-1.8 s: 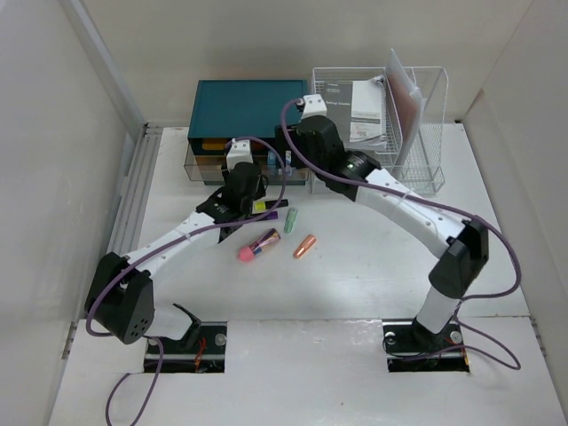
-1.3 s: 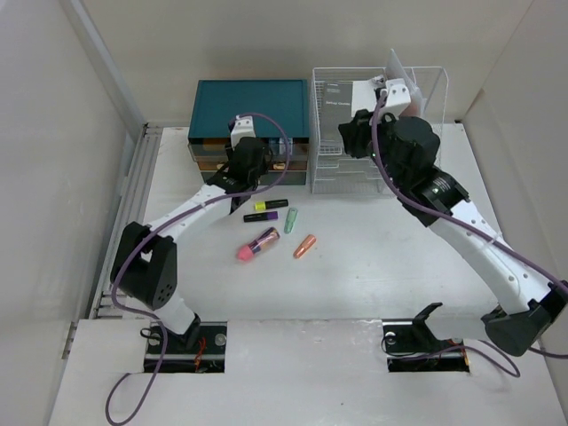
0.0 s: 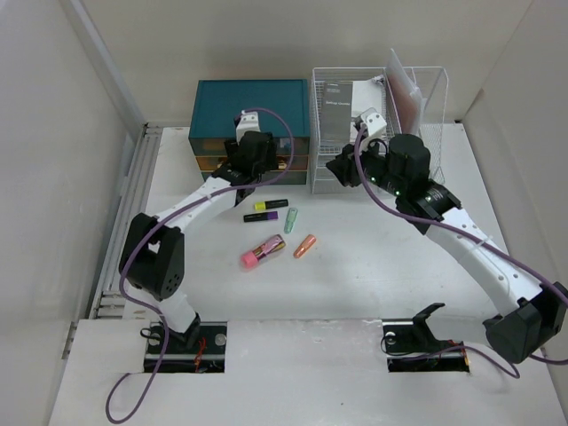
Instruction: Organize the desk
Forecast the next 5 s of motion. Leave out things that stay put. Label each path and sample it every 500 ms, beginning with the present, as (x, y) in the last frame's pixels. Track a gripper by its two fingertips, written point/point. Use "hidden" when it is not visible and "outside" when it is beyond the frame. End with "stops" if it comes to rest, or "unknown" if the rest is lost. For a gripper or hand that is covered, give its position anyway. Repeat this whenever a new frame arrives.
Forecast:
pink-capped tube of pens: (263, 251) (258, 245) (260, 247) (263, 242) (266, 236) (270, 222) (319, 165) (329, 154) (328, 156) (326, 159) (325, 161)
robot's left gripper: (246, 159)/(269, 156) (225, 174)/(259, 171) (179, 192)/(214, 181) (167, 195)/(202, 181) (170, 194)/(205, 181) (199, 194)/(227, 187) (210, 184)/(229, 181) (213, 175)/(231, 173) (214, 167)/(231, 165) (219, 165)/(231, 163) (219, 165)/(230, 163)
robot's right gripper: (326, 163)/(334, 157) (302, 224)/(302, 196) (272, 246)/(262, 220) (270, 263)/(258, 242) (270, 263)/(263, 250) (274, 233)/(273, 216) (327, 164)/(337, 149) (326, 172)/(336, 157) (326, 172)/(335, 157) (325, 175)/(334, 160) (324, 176)/(333, 161)

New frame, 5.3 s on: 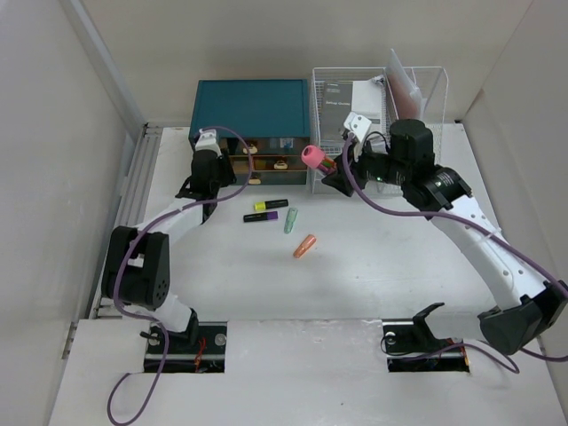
pink-capped tube of pens: (323, 163) (296, 178) (261, 164) (248, 172) (243, 173) hidden hidden (248, 185) hidden hidden hidden
small clear drawer with yellow lining: (224, 165) (227, 174) (229, 180) (229, 181) (229, 181) (229, 181) (229, 181) (229, 179) (230, 166) stops
robot's left gripper: (220, 170)/(231, 168) (222, 189)/(234, 187) (224, 196)/(236, 194) (224, 199)/(236, 197) (225, 199)/(236, 197) (225, 199)/(236, 197) (225, 200)/(236, 198) (225, 199)/(236, 197) (226, 170)/(237, 168) (227, 173)/(251, 167) (229, 179)/(252, 173)
robot's right gripper: (322, 178)/(330, 163) (297, 191)/(303, 179) (259, 173)/(264, 162) (247, 181)/(252, 170) (230, 180)/(235, 169) (228, 183)/(233, 171) (229, 178)/(237, 163) (261, 165)/(262, 164) (309, 175)/(309, 174) (316, 186)/(317, 184) (317, 189)/(320, 185)

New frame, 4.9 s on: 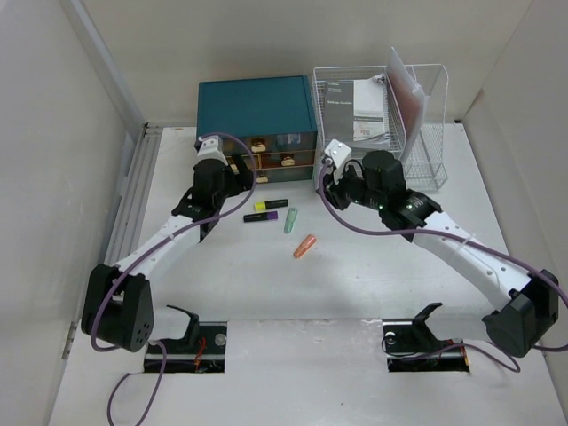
small clear drawer with red lining: (288, 160) (288, 160) (288, 160) (288, 160) (288, 160) (285, 162) (283, 166) (280, 169) (279, 172) stops
robot's left gripper: (228, 178)/(251, 173) (244, 194)/(263, 191) (277, 177)/(295, 175) (281, 161)/(300, 157) (283, 165)/(295, 162) (283, 165)/(294, 163) (277, 174)/(288, 171) (274, 181)/(286, 179) (274, 188)/(285, 186) stops
robot's right gripper: (316, 189)/(319, 185) (325, 183)/(331, 177) (328, 180)/(334, 175) (334, 175)/(340, 170) (335, 174)/(341, 168) (334, 175)/(340, 169) (326, 194)/(329, 187) (319, 221)/(318, 209) (309, 234)/(305, 221) (310, 236)/(303, 223) (315, 238)/(307, 224)

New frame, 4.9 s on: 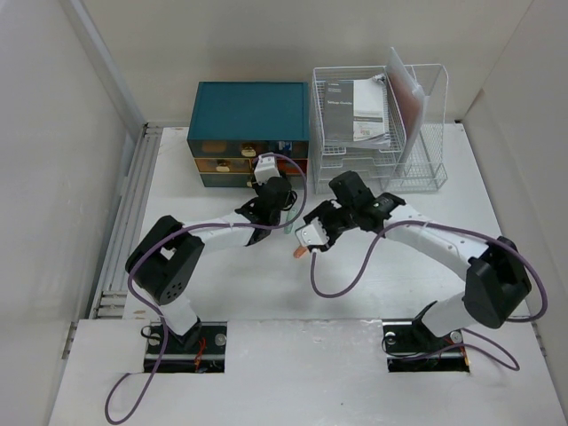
robot's left gripper: (275, 190)/(287, 187) (276, 192)/(287, 189) (274, 200)/(290, 196) (266, 212)/(295, 207) (214, 195)/(243, 185) (176, 216)/(206, 207) (168, 217)/(197, 209) stops
robot's right gripper: (314, 234)/(306, 220) (318, 245)/(310, 233) (321, 241)/(312, 228) (325, 243)/(317, 229) (315, 237)/(314, 231) (304, 248)/(300, 239) (305, 248)/(301, 238) (308, 254)/(303, 244) (306, 254)/(303, 248) (274, 177)/(274, 169) (275, 175)/(276, 167)

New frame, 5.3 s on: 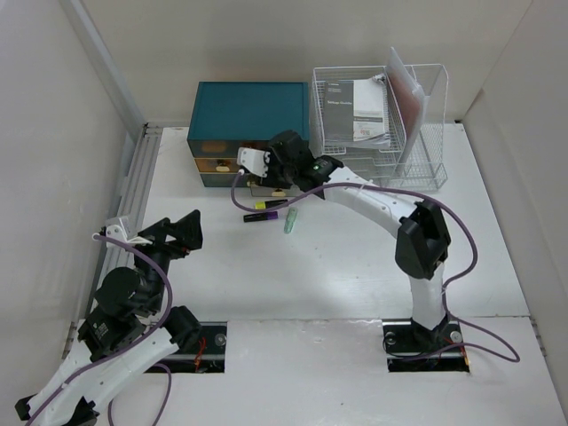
robot's right gripper: (274, 176)/(277, 160) (284, 214)/(278, 201) (291, 229)/(284, 219) (296, 226)/(287, 217) (293, 224)/(284, 217) (292, 233)/(287, 229) (268, 218)/(266, 212) (258, 179)/(259, 171) (269, 177)/(273, 158) (260, 183)/(260, 183) (271, 194)/(271, 194)

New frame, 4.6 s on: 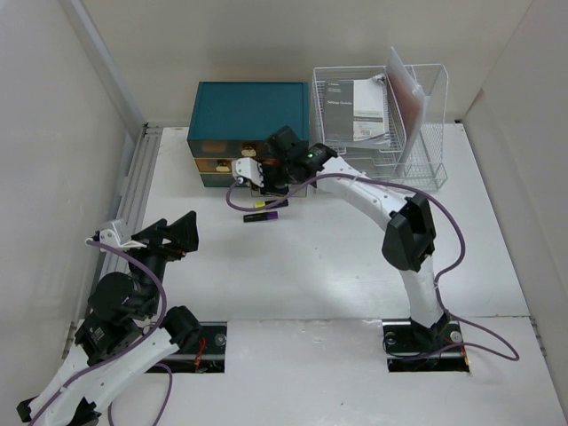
small clear drawer with red lining: (279, 178) (279, 175) (280, 166) stops
robot's left gripper: (164, 218)/(193, 211) (164, 218)/(193, 211) (164, 218)/(193, 211) (164, 218)/(193, 211) (172, 216)/(199, 209) (238, 217)/(244, 215) (234, 199)/(244, 190) (241, 192)/(248, 182) (244, 183)/(250, 173) (247, 185)/(253, 175) (252, 185)/(256, 179)
robot's right gripper: (262, 194)/(262, 194) (277, 191)/(277, 191) (282, 161)/(282, 161) (275, 171)/(275, 169) (270, 210)/(273, 193) (307, 152)/(318, 137) (330, 140)/(348, 121) stops

